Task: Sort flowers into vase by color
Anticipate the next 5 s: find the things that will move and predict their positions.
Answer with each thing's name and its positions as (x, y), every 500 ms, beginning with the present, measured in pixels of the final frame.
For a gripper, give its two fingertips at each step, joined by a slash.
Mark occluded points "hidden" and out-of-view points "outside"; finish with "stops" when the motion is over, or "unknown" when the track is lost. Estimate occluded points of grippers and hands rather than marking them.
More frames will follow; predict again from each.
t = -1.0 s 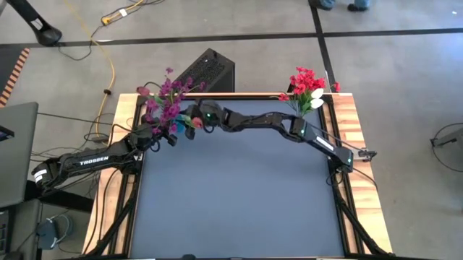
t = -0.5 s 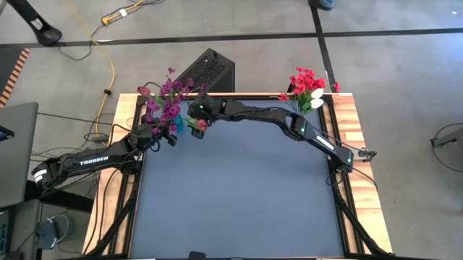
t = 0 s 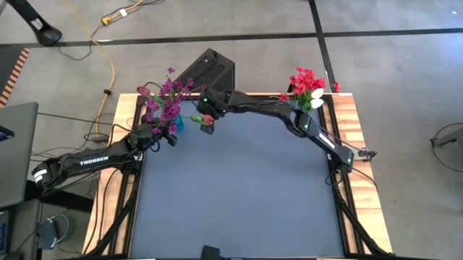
dark pink tulip: (196, 119) (192, 110) (188, 101) (187, 96) stops
blue vase with purple flowers: (169, 105) (165, 106) (161, 106) stops
robot's left gripper: (173, 122)/(173, 123) (173, 122)/(174, 123) (168, 125)/(171, 128) (175, 132)/(177, 136) (181, 156)/(181, 160) (176, 174)/(173, 179) (171, 182)/(167, 187) (172, 179)/(169, 185) (175, 172)/(173, 178) (175, 167)/(173, 173) (171, 163)/(169, 169)
robot's right gripper: (201, 123)/(205, 114) (215, 104)/(219, 93) (223, 98)/(228, 87) (224, 99)/(229, 88) (233, 101)/(238, 90) (240, 126)/(243, 114) (259, 153)/(261, 144) (273, 153)/(273, 153) (279, 141)/(279, 141) (285, 139)/(285, 139) (288, 130)/(288, 130)

